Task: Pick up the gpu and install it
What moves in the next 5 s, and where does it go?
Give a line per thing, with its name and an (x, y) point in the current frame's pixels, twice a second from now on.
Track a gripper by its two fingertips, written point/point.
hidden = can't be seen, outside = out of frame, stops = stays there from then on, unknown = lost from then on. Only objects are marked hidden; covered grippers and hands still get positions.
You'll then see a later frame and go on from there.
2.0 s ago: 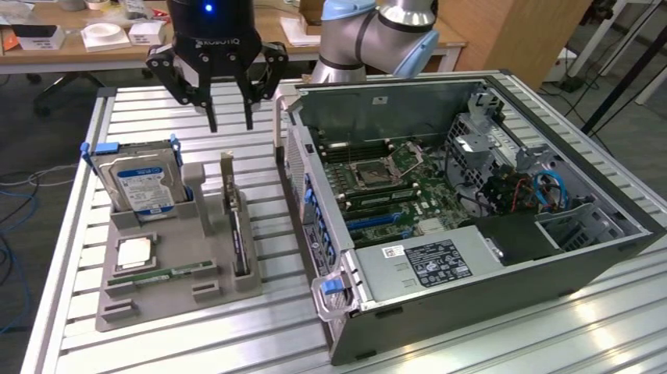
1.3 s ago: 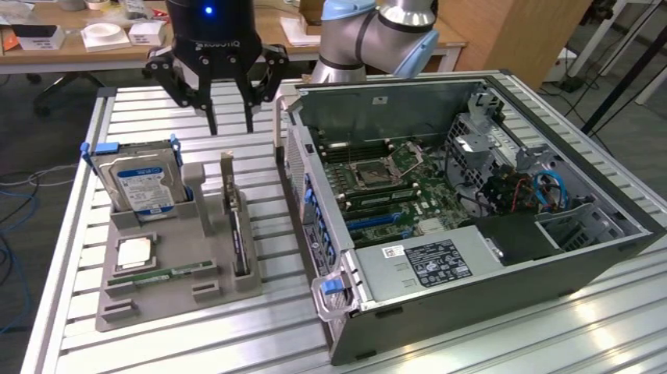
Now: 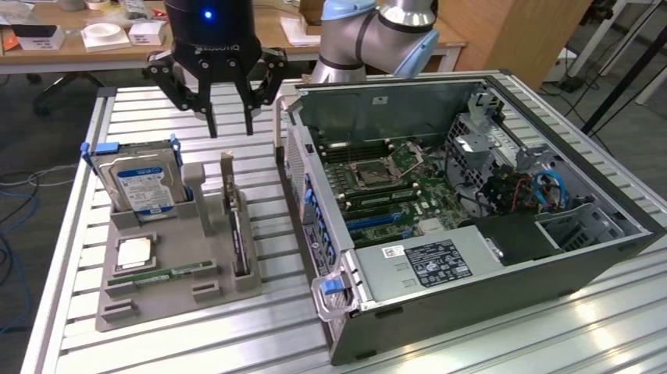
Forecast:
black two-finger gripper: (214, 136)/(250, 134) (213, 139)/(250, 137) (213, 142)/(250, 140) (214, 146)/(250, 143) (214, 149)/(250, 146) (213, 152)/(250, 149) (212, 154)/(250, 151) (212, 156)/(249, 153) stops

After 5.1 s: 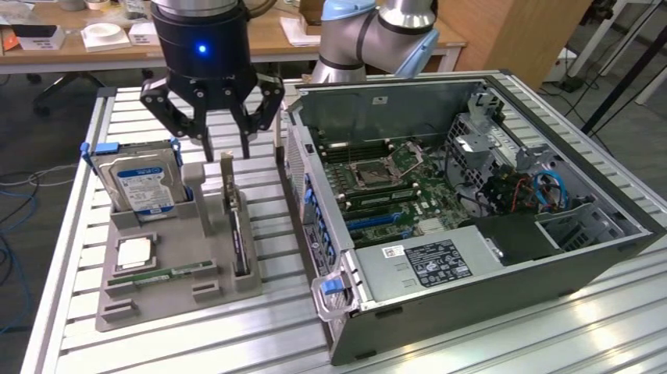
black two-finger gripper: (211, 160)/(247, 157) (209, 161)/(246, 158) (209, 163)/(245, 159) (208, 164)/(245, 161) (208, 165)/(245, 162) (208, 166)/(245, 163) (208, 168)/(245, 165) (208, 169)/(245, 166) stops

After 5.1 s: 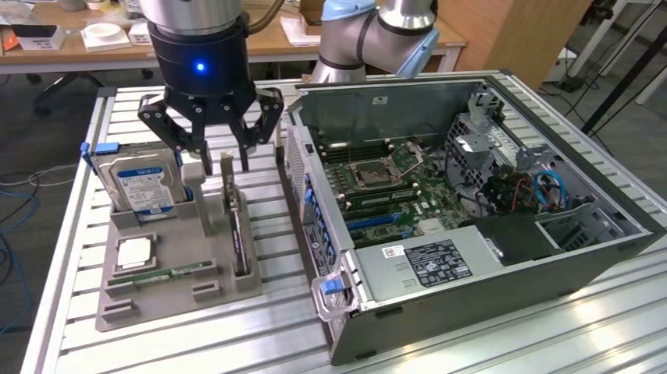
black two-finger gripper: (208, 173)/(246, 170) (208, 175)/(246, 171) (209, 176)/(246, 173) (210, 177)/(246, 174) (210, 179)/(246, 176) (209, 180)/(246, 177) (209, 181)/(246, 178) (209, 183)/(246, 180) (209, 185)/(246, 181) stops

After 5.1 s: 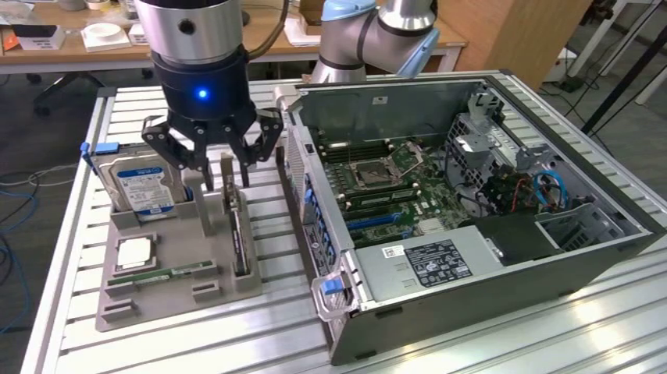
black two-finger gripper: (211, 189)/(246, 186) (211, 191)/(246, 188) (211, 194)/(247, 190) (212, 196)/(247, 192) (212, 198)/(247, 194) (212, 199)/(248, 196) (213, 201)/(248, 198) (213, 203)/(248, 199) stops

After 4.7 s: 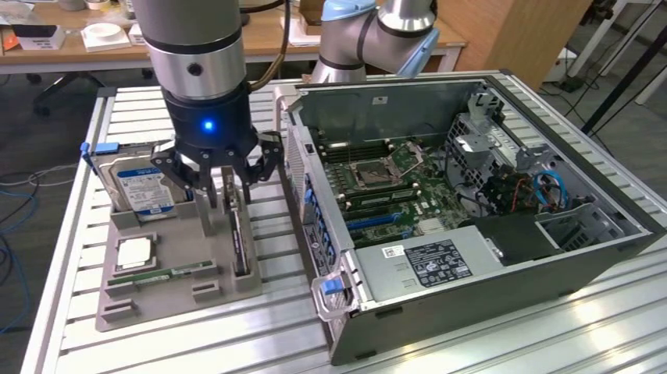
black two-finger gripper: (214, 207)/(248, 203) (214, 208)/(249, 204) (215, 209)/(249, 205) (215, 210)/(249, 206) (215, 211)/(249, 207) (215, 213)/(249, 209) (216, 215)/(250, 211) (217, 218)/(250, 213) (218, 220)/(250, 216) (218, 223)/(251, 219) (219, 225)/(251, 221)

